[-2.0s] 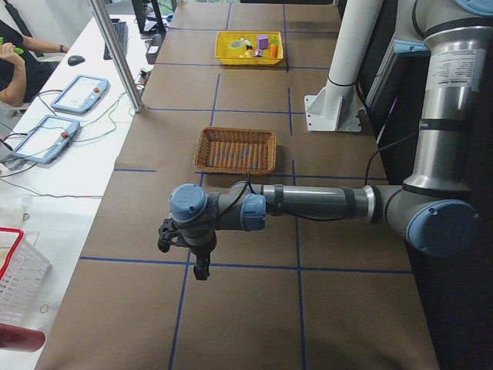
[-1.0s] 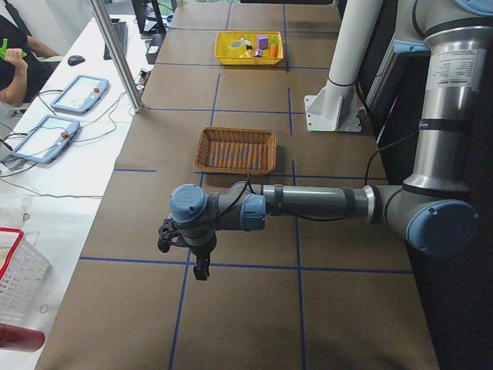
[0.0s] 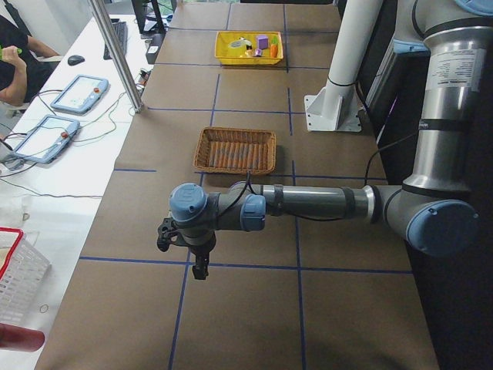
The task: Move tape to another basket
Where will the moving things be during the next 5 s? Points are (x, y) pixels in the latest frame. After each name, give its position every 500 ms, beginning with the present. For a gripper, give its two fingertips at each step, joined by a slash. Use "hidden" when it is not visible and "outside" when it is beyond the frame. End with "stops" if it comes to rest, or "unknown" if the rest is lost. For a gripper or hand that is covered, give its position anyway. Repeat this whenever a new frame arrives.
yellow tape roll: (236, 49) (236, 49) (236, 49) (236, 49) (236, 49) (236, 49) (236, 49) (236, 47) (231, 39) (226, 31) (230, 40)
robot's left gripper: (206, 274)/(211, 246) (204, 274)/(210, 246) (204, 274)/(210, 246) (203, 273)/(209, 245) (203, 273)/(209, 245) (203, 272)/(209, 244) (202, 272)/(208, 244) (202, 272)/(208, 244) (201, 271)/(207, 243) (198, 263)/(205, 235) (184, 227)/(190, 202)
robot's right gripper: outside (228, 9)/(227, 3) (227, 25)/(227, 19) (230, 40)/(229, 33) (232, 43)/(230, 36) (235, 47)/(232, 40) (236, 49)/(233, 43) (235, 47)/(234, 45) (231, 39)/(230, 37) (227, 28)/(227, 27) (227, 34)/(227, 34)

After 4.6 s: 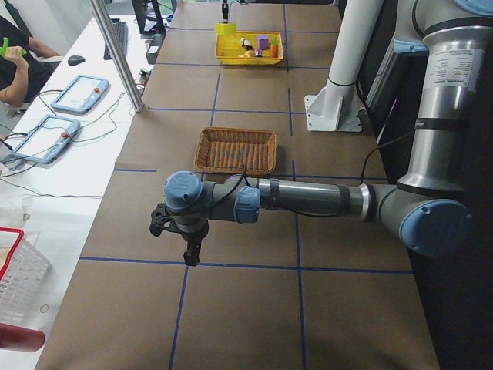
yellow tape roll: (226, 29) (231, 41) (236, 54) (245, 54) (256, 50) (267, 45) (279, 47) (283, 49) (285, 50) stops
robot's left gripper: (196, 260)/(203, 233) (183, 220)/(189, 195) (196, 180)/(197, 157) (219, 138)/(216, 117) (240, 102)/(233, 81) (257, 79)/(249, 59) (272, 64)/(263, 46) (278, 59)/(269, 41) (282, 56)/(273, 38) stops
robot's right gripper: (226, 28)/(226, 28) (227, 34)/(228, 34) (236, 53)/(236, 52) (248, 61)/(249, 63) (257, 53)/(258, 55) (268, 51)/(269, 54) (282, 54)/(282, 57) (286, 56)/(286, 59) stops

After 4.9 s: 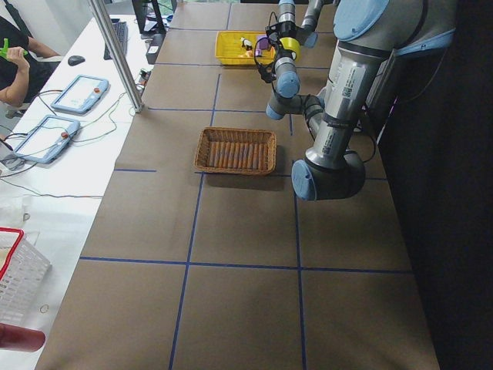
yellow tape roll: (287, 50) (286, 51) (285, 51) (282, 54) (267, 71) (252, 88) (242, 105) (238, 123) (235, 137) (235, 144) (236, 151)
robot's left gripper: (284, 53)/(275, 36) (283, 51)/(276, 38) (281, 47)/(278, 43) (276, 46)/(274, 42) (257, 61)/(254, 57) (245, 83)/(243, 78) (239, 100)/(238, 96) (237, 117)/(236, 112) (236, 132)/(236, 128) (239, 142)/(239, 138) (238, 149)/(239, 143)
robot's right gripper: (288, 58)/(288, 61) (287, 57)/(288, 61) (285, 49)/(288, 64) (284, 49)/(288, 63) (280, 50)/(283, 64) (264, 59)/(264, 68) (249, 69)/(248, 69) (239, 62)/(237, 56) (230, 36)/(227, 30) (228, 19)/(224, 11) (228, 12)/(224, 5)

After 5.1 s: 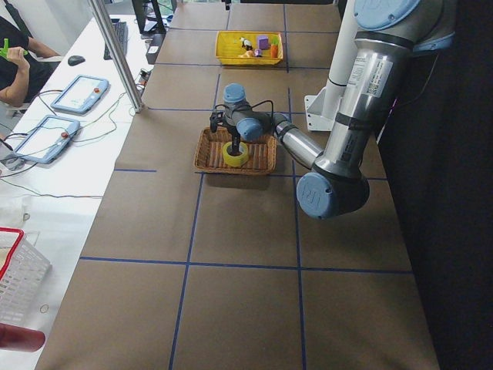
robot's left gripper: (237, 152)/(238, 141) (230, 153)/(232, 136) (209, 171)/(214, 153) (198, 222)/(207, 199) (206, 258)/(214, 232) (208, 268)/(216, 241) (214, 275)/(220, 247) (213, 277)/(219, 248) stops
robot's right gripper: (228, 11)/(223, 4) (230, 7)/outside (237, 4)/outside (248, 2)/outside (247, 3)/outside (243, 4)/outside (240, 6)/(239, 1) (240, 7)/(239, 2) (240, 5)/(240, 0) (240, 1)/outside (240, 1)/outside

